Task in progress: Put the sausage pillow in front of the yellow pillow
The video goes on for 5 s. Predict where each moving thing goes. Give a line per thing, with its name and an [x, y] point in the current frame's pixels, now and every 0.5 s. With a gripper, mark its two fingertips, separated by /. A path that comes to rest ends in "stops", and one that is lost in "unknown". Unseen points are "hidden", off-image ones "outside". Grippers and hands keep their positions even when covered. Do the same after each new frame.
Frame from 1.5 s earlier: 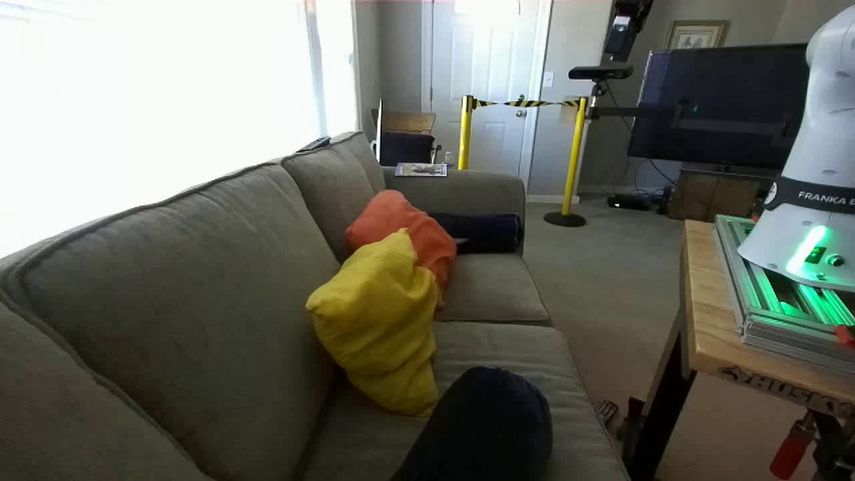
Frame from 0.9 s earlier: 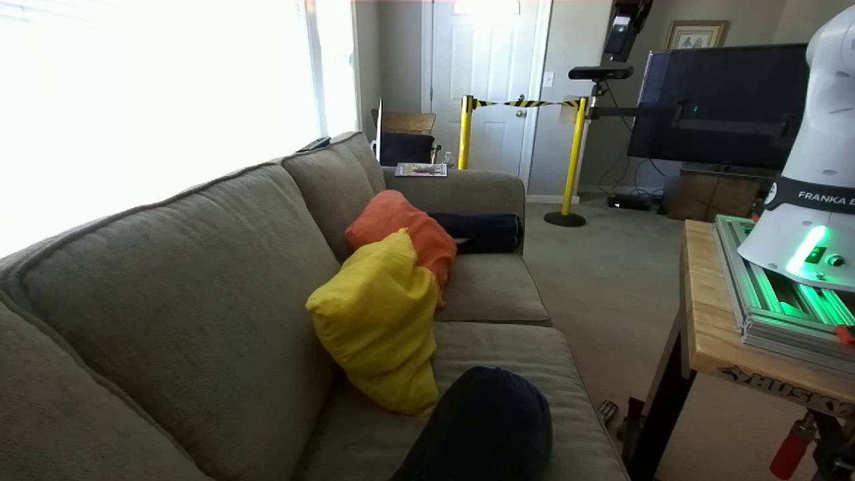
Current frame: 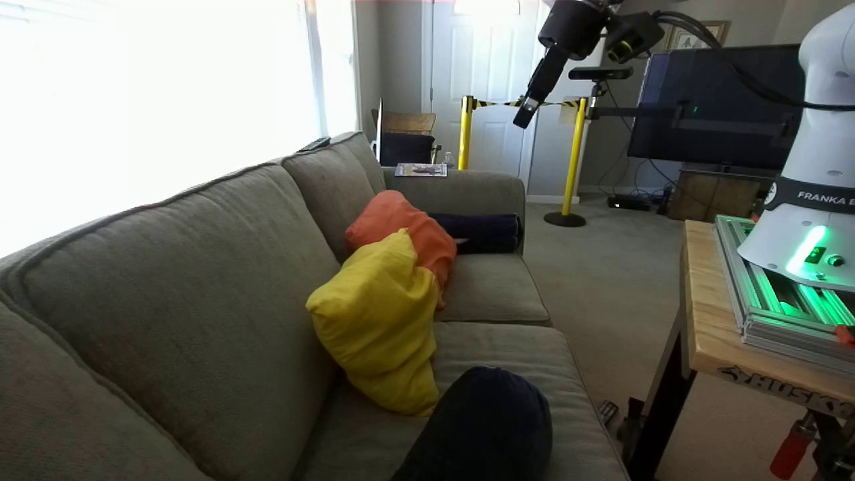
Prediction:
gripper: [516, 126]/[517, 126] [517, 166]/[533, 175] [518, 171]/[535, 180] [486, 204]/[518, 224] [430, 241]/[462, 268] [430, 242]/[461, 268] [430, 241]/[461, 268] [430, 241]/[461, 268] [418, 243]/[456, 275] [400, 246]/[449, 284] [396, 276]/[450, 314]

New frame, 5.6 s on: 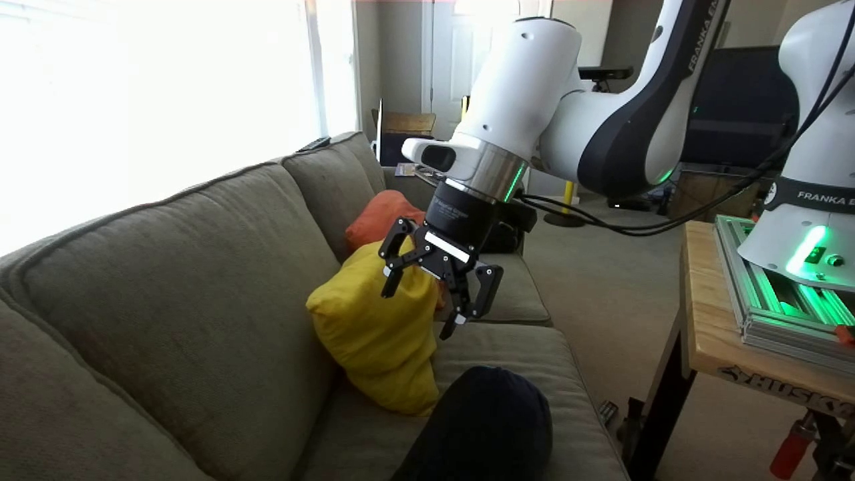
gripper: [389, 298]/[442, 336] [378, 281]/[430, 318] [381, 264]/[430, 299] [372, 292]/[433, 330] [369, 331]/[442, 366] [383, 367]/[462, 394] [360, 349]/[436, 375] [340, 321]/[411, 349] [363, 365]/[442, 385] [396, 409]/[478, 416] [426, 435]/[505, 436]

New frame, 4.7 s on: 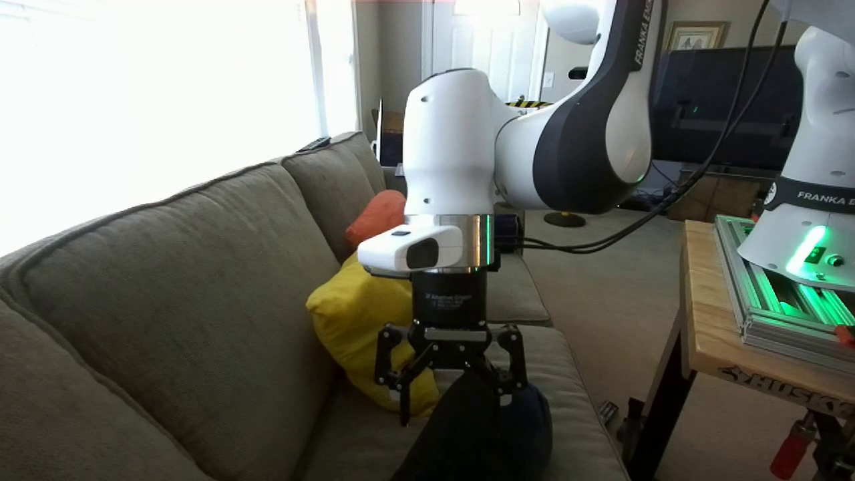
navy sausage pillow: [470, 446] [470, 446] [470, 446] [470, 446] [470, 446] [470, 446] [470, 446] [470, 449] [459, 446] [458, 435] [485, 415]
gripper: [408, 419]/[489, 423] [434, 440]/[513, 440] [447, 449]/[525, 449] [443, 444]/[520, 445] [455, 434]/[524, 434] [430, 419]/[490, 427] [419, 439]/[474, 450] [434, 457]/[465, 462] [442, 447]/[446, 447] [451, 415]/[454, 415] [487, 371]/[490, 371]

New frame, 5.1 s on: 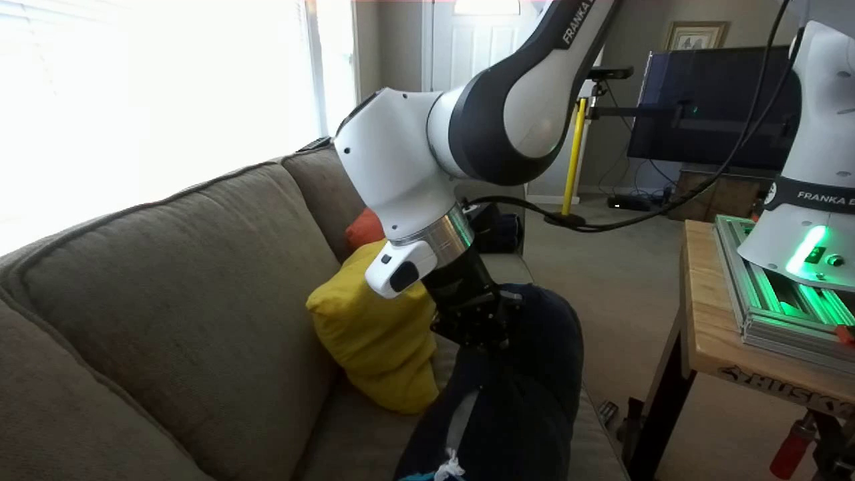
navy sausage pillow: [496, 408] [545, 373] [561, 361] [562, 349] [570, 351] [570, 346] [564, 342] [555, 337] [543, 324] [521, 310] [511, 306]
gripper: [498, 359]/[501, 359] [551, 323]/[554, 322] [565, 312]/[568, 312] [563, 309]/[565, 310] [580, 312]/[582, 313] [581, 308]/[582, 309] [563, 301]/[564, 303] [545, 298]/[545, 299] [534, 289]/[533, 289] [514, 271]/[512, 271] [505, 271]/[503, 271]

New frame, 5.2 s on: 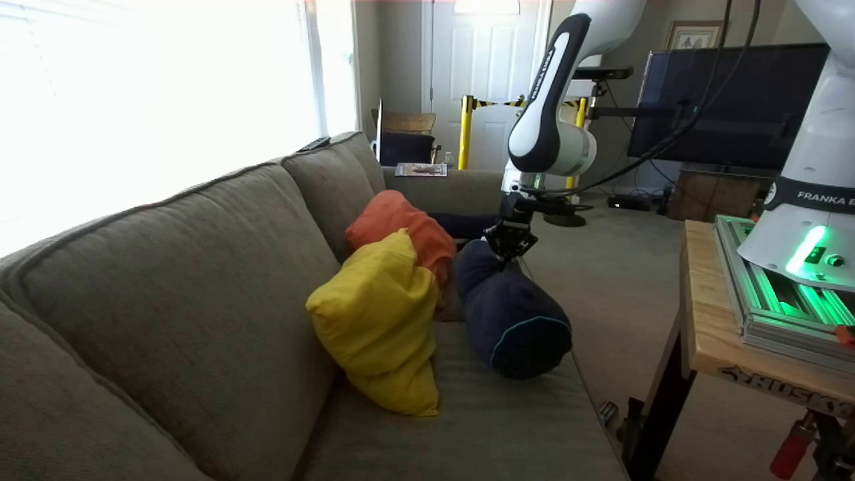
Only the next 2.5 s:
navy sausage pillow: [510, 307] [477, 312] [459, 326] [460, 332] stops
gripper: [504, 272]/[502, 271] [478, 275]/[476, 274] [459, 294]/[458, 293] [462, 294]/[444, 291] [500, 270]/[464, 269] [527, 225]/[495, 229]

